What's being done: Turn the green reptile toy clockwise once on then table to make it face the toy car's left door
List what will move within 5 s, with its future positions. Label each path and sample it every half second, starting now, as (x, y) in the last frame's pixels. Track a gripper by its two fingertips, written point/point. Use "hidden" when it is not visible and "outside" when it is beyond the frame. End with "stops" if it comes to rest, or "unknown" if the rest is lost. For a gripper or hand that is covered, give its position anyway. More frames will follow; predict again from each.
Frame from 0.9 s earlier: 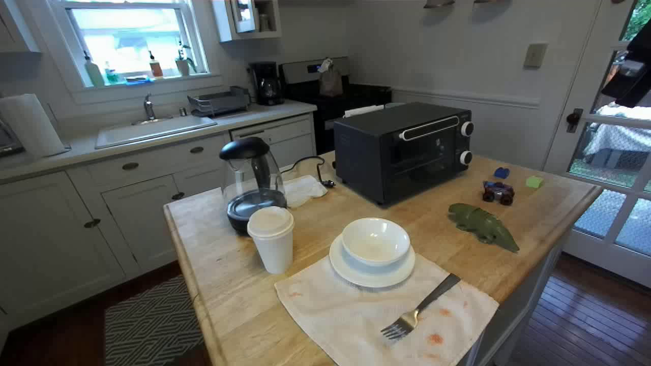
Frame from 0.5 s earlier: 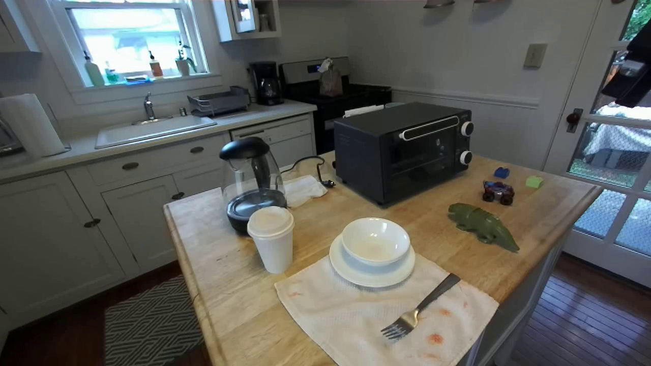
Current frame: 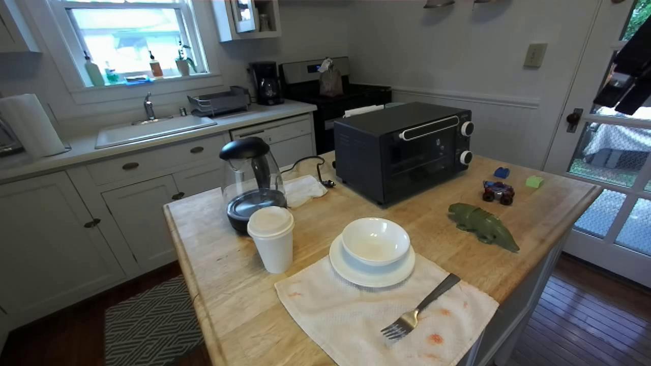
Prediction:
gripper: (621, 114)/(601, 108) (570, 147)/(541, 150) (536, 179)/(506, 186) (522, 196)/(489, 202) (510, 208)/(477, 214) (494, 215)/(465, 221) (481, 220)/(465, 221) (479, 216)/(464, 214) (482, 216)/(466, 212) (484, 215)/(468, 210) (488, 217)/(471, 211)

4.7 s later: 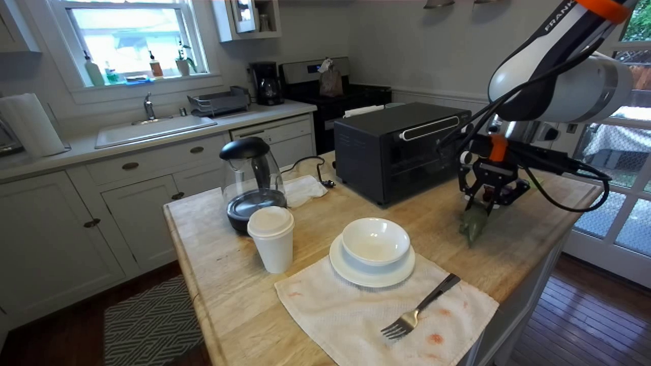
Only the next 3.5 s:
gripper: (485, 216)/(469, 210) (489, 217)/(473, 211) (499, 215)/(483, 210) (500, 215)/(484, 210) (501, 216)/(479, 208) (507, 205)/(466, 192) (512, 189)/(468, 183) (530, 182)/(489, 184)

